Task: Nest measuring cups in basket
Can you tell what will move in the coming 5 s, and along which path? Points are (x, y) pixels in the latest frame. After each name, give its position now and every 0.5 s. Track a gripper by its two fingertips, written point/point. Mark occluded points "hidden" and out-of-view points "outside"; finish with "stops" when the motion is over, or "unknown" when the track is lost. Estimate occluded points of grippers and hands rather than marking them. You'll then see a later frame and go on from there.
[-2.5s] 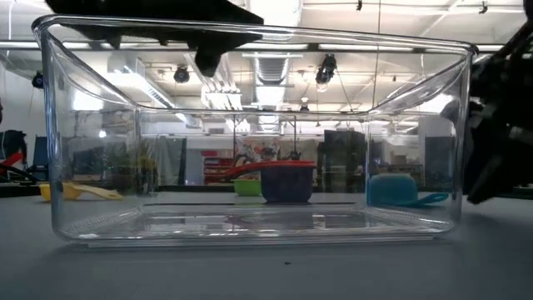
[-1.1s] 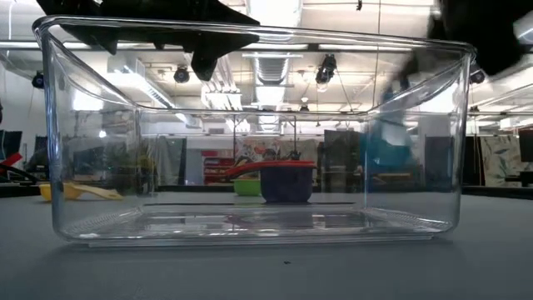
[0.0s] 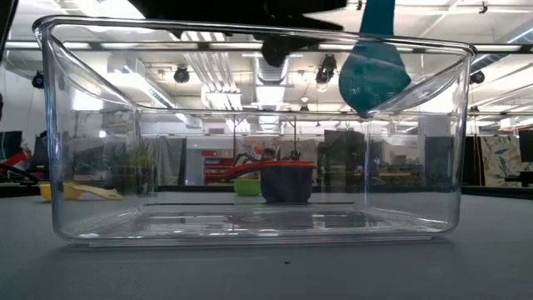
teal measuring cup: (374, 60) (384, 81) (456, 178) (456, 178) (456, 178) (441, 129) (427, 80) (437, 11) hidden hidden hidden
robot's left gripper: (341, 31)/(344, 6) (367, 38)/(371, 21) (366, 34)/(366, 34) (360, 46)/(360, 46) (360, 46)/(360, 46) (359, 46)/(359, 46) (356, 32)/(356, 32) outside outside outside outside
robot's right gripper: outside outside (363, 1)/(363, 1) (435, 81)/(433, 79) (501, 161)/(495, 156) (513, 198)/(510, 195) (453, 125)/(453, 126) (466, 18)/(466, 18) outside outside outside

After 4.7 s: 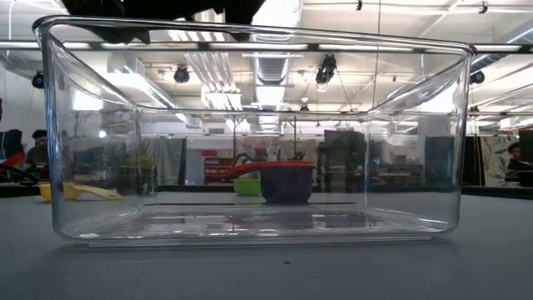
teal measuring cup: hidden hidden hidden hidden hidden (267, 87) (272, 109) (277, 137) (279, 148) stops
robot's left gripper: outside outside outside outside (283, 9)/(283, 9) (247, 95)/(247, 95) (260, 134)/(260, 134) (259, 136)/(262, 147) (247, 87)/(255, 100) (234, 96)/(243, 90) (220, 123)/(227, 112)
robot's right gripper: outside outside outside outside outside outside/(358, 3) (355, 11)/(354, 23) (355, 9)/(354, 20) (358, 15)/(357, 26) (360, 25)/(359, 35) (359, 28)/(359, 37)

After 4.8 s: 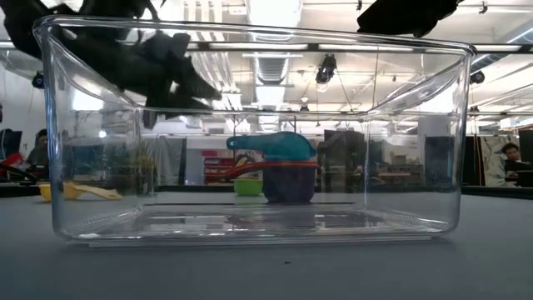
teal measuring cup: (279, 148) (279, 148) (277, 152) (280, 170) stops
robot's left gripper: (214, 111)/(221, 99) (244, 135)/(251, 124) (267, 137)/(273, 128) (279, 143)/(285, 135) (273, 102)/(278, 91) (225, 52)/(224, 37) (200, 26)/(197, 9) (219, 3)/outside (244, 10)/outside (202, 26)/(204, 11) (164, 34)/(162, 18)
robot's right gripper: (360, 27)/(359, 36) (360, 32)/(360, 41) (366, 48)/(365, 56) (365, 48)/(365, 55) (363, 52)/(364, 60) (350, 67)/(354, 73) (346, 68)/(351, 74) (318, 76)/(323, 82) (304, 92)/(310, 95) (297, 120)/(303, 122) (303, 132)/(308, 131)

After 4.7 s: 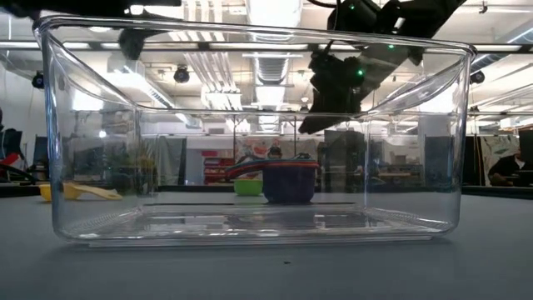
robot's left gripper: (181, 22)/(181, 6) (163, 39)/(162, 26) (167, 42)/(167, 31) (160, 33)/(161, 21) (160, 35)/(161, 25) (162, 42)/(163, 32) (169, 48)/(170, 39) (171, 47)/(172, 36) stops
robot's right gripper: (301, 131)/(307, 132) (299, 126)/(303, 126) (301, 126)/(305, 127) (289, 130)/(293, 132) (273, 174)/(276, 173) (275, 180)/(277, 179) (275, 180)/(278, 179) (274, 180)/(277, 179) (274, 180)/(276, 179) (275, 167)/(277, 167) (259, 164)/(259, 163)

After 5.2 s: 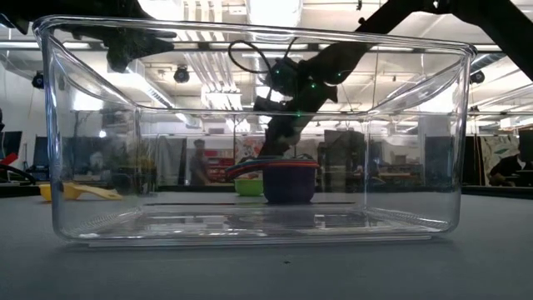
teal measuring cup: (281, 172) (281, 172) (280, 169) (279, 167) (275, 169) (274, 169) (255, 166) (257, 168) stops
purple measuring cup: (284, 183) (284, 183) (283, 180) (281, 175) (277, 173) (276, 174) (259, 176) (260, 180) (261, 183) stops
red measuring cup: (280, 175) (280, 175) (279, 172) (278, 169) (272, 171) (272, 172) (256, 168) (258, 171) stops
orange measuring cup: (281, 178) (281, 178) (280, 175) (279, 171) (273, 172) (272, 172) (257, 171) (258, 174) stops
green measuring cup: (252, 187) (252, 187) (252, 187) (252, 187) (263, 187) hidden hidden hidden hidden hidden hidden
robot's left gripper: (174, 48)/(176, 37) (174, 49)/(176, 38) (176, 52)/(179, 42) (177, 52)/(179, 42) (177, 52)/(179, 42) (177, 53)/(179, 42) (177, 53)/(179, 42) (177, 54)/(179, 43) (177, 54)/(180, 44) stops
robot's right gripper: (257, 164)/(258, 163) (255, 179)/(256, 178) (257, 179)/(258, 178) (257, 180)/(258, 177) (260, 187)/(261, 184) (258, 178)/(259, 176) (256, 159)/(255, 158) (268, 158)/(268, 157) (272, 185)/(268, 181) (270, 180)/(267, 174) (270, 189)/(267, 182)

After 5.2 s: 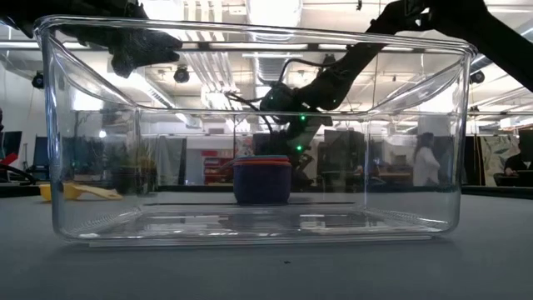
green measuring cup: hidden hidden (236, 187) (236, 187) (236, 187) (244, 172) (245, 104) (260, 50) (274, 13) stops
robot's left gripper: (179, 58)/(181, 48) (179, 58)/(181, 48) (179, 58)/(181, 48) (179, 58)/(181, 48) (179, 58)/(182, 48) (179, 58)/(181, 48) (180, 54)/(183, 43) (187, 57)/(191, 47) (214, 39)/(214, 24) (239, 40)/(237, 24) (278, 55)/(278, 41)
robot's right gripper: (270, 192)/(267, 185) (266, 187)/(263, 179) (256, 184)/(253, 176) (247, 181)/(243, 172) (246, 183)/(244, 178) (249, 171)/(249, 170) (249, 85)/(249, 85) (287, 15)/(287, 15) outside outside outside

